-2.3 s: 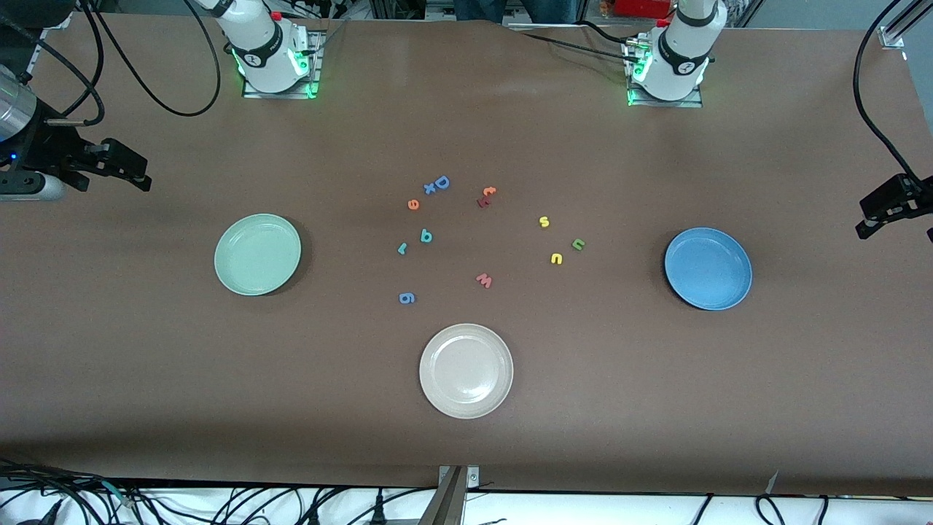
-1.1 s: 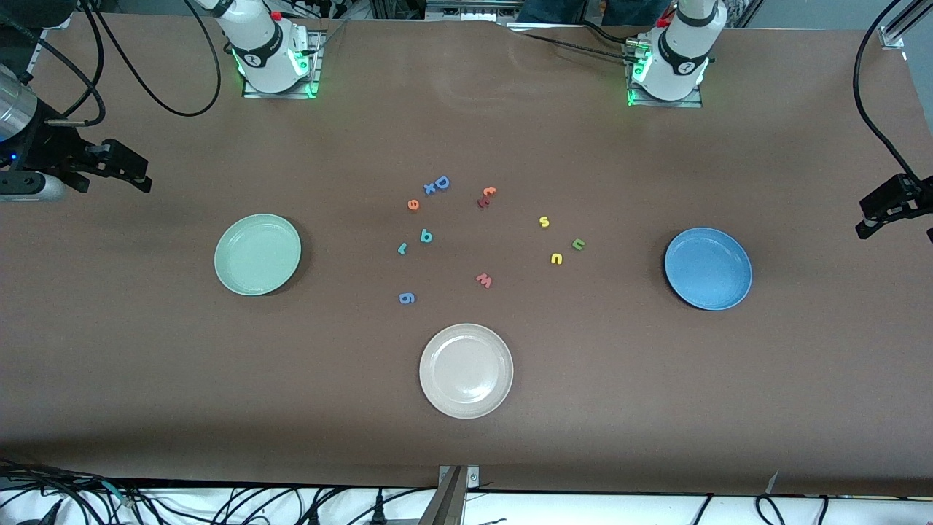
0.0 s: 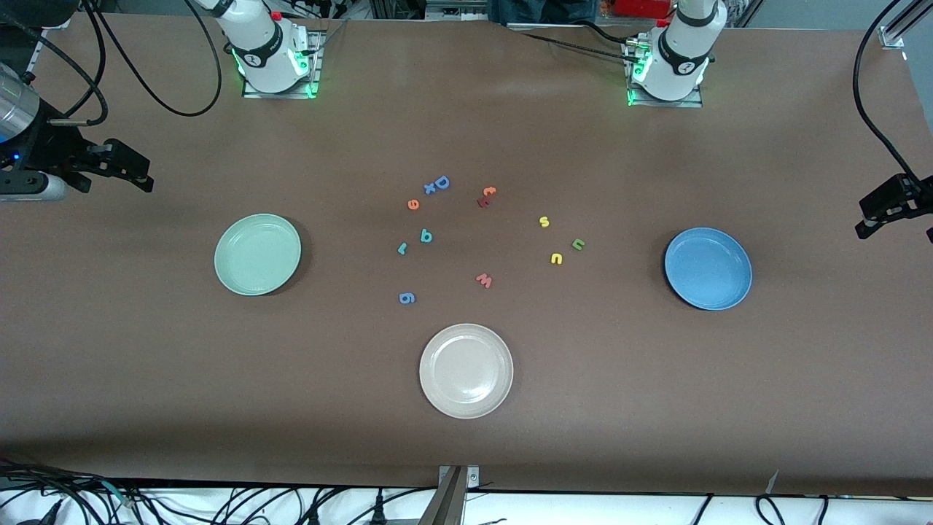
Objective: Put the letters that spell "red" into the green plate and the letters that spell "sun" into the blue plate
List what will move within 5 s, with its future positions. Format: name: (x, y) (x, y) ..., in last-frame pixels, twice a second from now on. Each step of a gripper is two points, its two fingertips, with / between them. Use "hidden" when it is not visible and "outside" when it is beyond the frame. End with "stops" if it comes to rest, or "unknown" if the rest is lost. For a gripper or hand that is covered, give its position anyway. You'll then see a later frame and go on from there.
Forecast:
robot's left gripper: (861, 233)/(928, 237) (860, 233)/(927, 237) (858, 233)/(926, 238) (855, 233)/(922, 238) (853, 233)/(921, 238) (855, 233)/(923, 238) (850, 228)/(918, 234) (852, 227)/(920, 233) (854, 225)/(921, 230) (850, 214)/(916, 220) (850, 212)/(916, 217)
robot's right gripper: (92, 188)/(149, 187) (92, 188)/(149, 187) (92, 188)/(149, 188) (96, 192)/(153, 192) (97, 195)/(153, 195) (98, 196)/(154, 196) (102, 197)/(157, 196) (170, 217)/(222, 211) (288, 244)/(334, 246) (344, 252)/(384, 258) (369, 248)/(404, 258)

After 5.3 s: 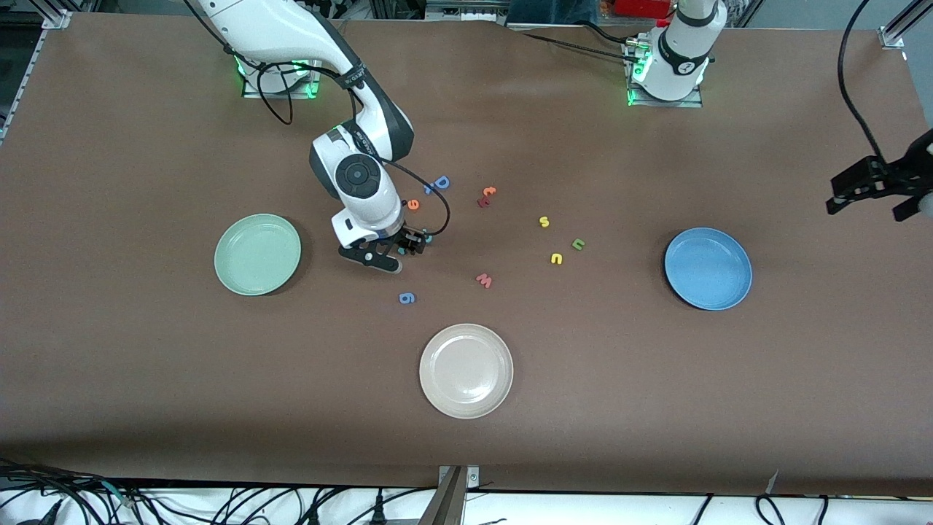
teal letter r: (402, 248) (402, 248) (402, 248) (402, 248) hidden hidden hidden hidden hidden (268, 260) (268, 260)
robot's left gripper: (830, 208)/(892, 214) (783, 208)/(838, 216) (742, 215)/(792, 224) (704, 226)/(746, 236) (660, 231)/(704, 244) (632, 237)/(670, 250) (598, 243)/(626, 256) (575, 245)/(603, 257) (569, 241)/(596, 252) (568, 240)/(592, 250) (571, 241)/(585, 248)
robot's right gripper: (384, 243)/(412, 252) (384, 243)/(410, 251) (390, 245)/(409, 250) (394, 247)/(406, 250) (395, 251)/(400, 252) (334, 260)/(340, 261) (261, 258)/(268, 258) (262, 256)/(273, 257) (254, 255)/(292, 256) (291, 244)/(331, 244) (344, 240)/(384, 240)

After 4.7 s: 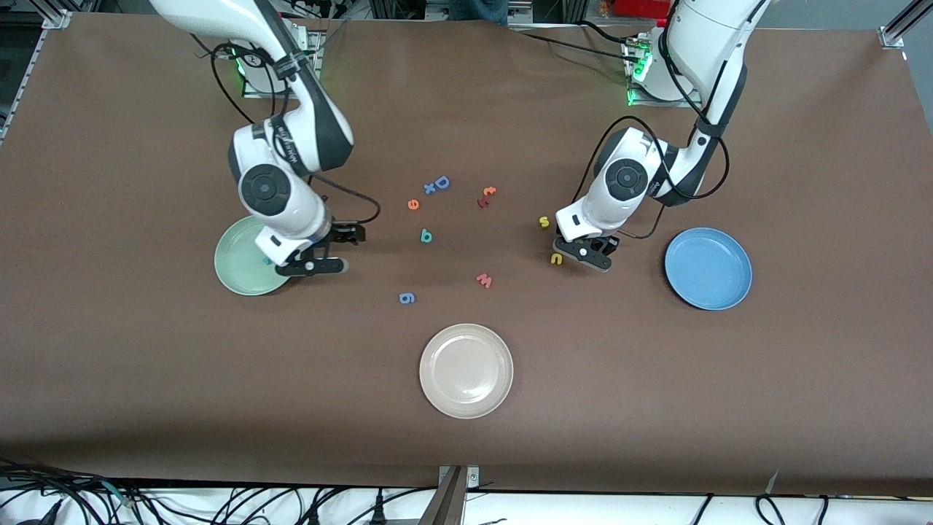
robot's left gripper: (569, 240)/(589, 249) (572, 242)/(584, 248) (599, 262)/(610, 267) (675, 274)/(687, 281) (727, 264)/(739, 270) (713, 259)/(724, 265) (695, 261)/(719, 275) (603, 260)/(640, 274) (562, 262)/(599, 264) (544, 264)/(576, 265) (547, 260)/(579, 263)
robot's right gripper: (312, 243)/(352, 242) (367, 238)/(407, 240) (401, 234)/(431, 239) (415, 231)/(437, 235) (417, 234)/(437, 239) (414, 239)/(435, 244) (421, 241)/(431, 243) (401, 249)/(412, 250) (320, 262)/(332, 261) (259, 247)/(271, 245) (245, 242)/(256, 240)

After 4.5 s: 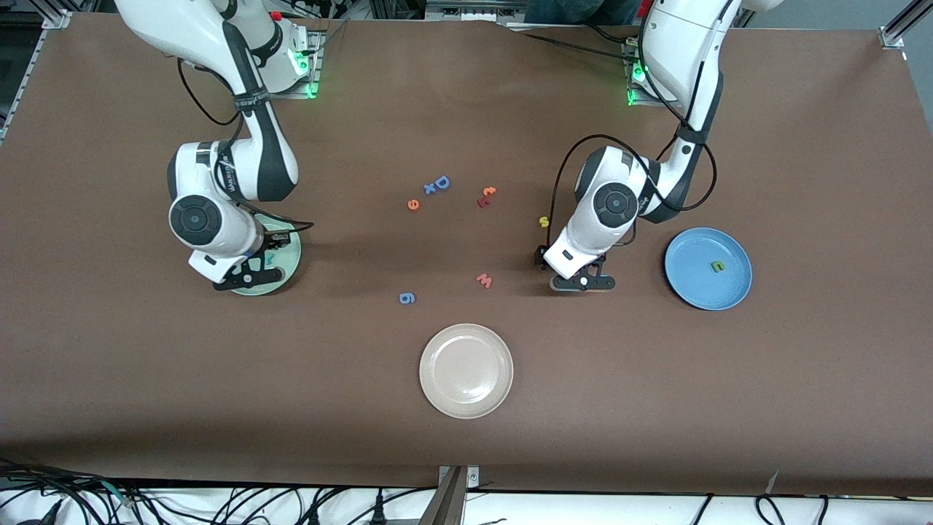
robot's left gripper: (544, 265)/(577, 265) (547, 260)/(579, 263) (545, 258)/(576, 260) (550, 259)/(563, 260) (595, 278)/(608, 282) (685, 286)/(698, 293) (690, 271)/(704, 279) (668, 268)/(702, 289) (603, 254)/(640, 267) (547, 232)/(585, 239) (529, 219)/(567, 220)
robot's right gripper: (261, 248)/(273, 246) (244, 242)/(255, 241) (239, 241)/(268, 236) (289, 225)/(318, 227) (359, 203)/(386, 212) (395, 198)/(418, 211) (402, 198)/(423, 210) (403, 200)/(423, 212) (410, 205)/(419, 210) (378, 213)/(389, 218) (282, 235)/(294, 237)

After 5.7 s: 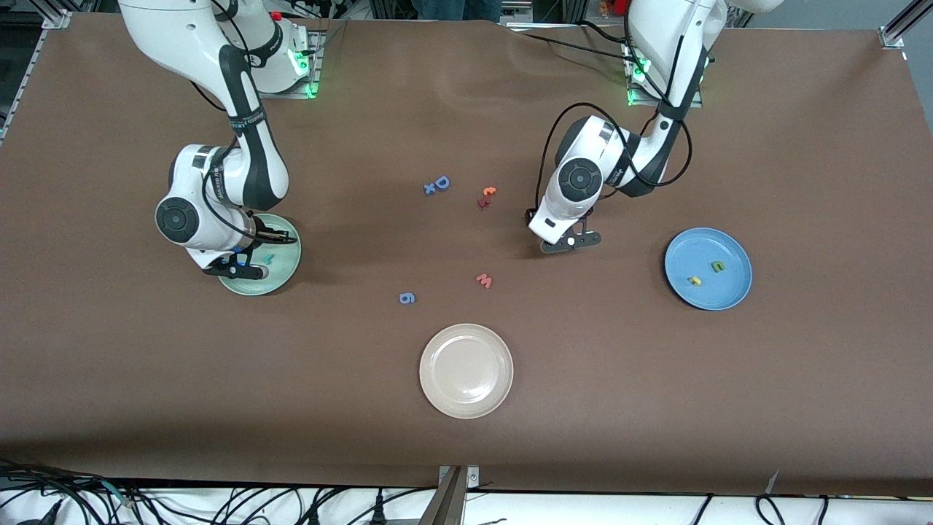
robot's left gripper: (538, 220)/(571, 215) (533, 225)/(564, 217) (535, 222)/(552, 219) (543, 226)/(552, 224) (639, 258)/(650, 259) (687, 258)/(697, 262) (686, 263)/(704, 270) (689, 271)/(730, 288) (741, 251)/(792, 271) (775, 236)/(833, 252) (754, 228)/(809, 233)
robot's right gripper: (268, 237)/(279, 238) (255, 241)/(291, 244) (248, 242)/(290, 240) (205, 227)/(256, 223) (135, 200)/(196, 192) (109, 183)/(167, 178) (98, 181)/(155, 178) (84, 180)/(142, 178) stops

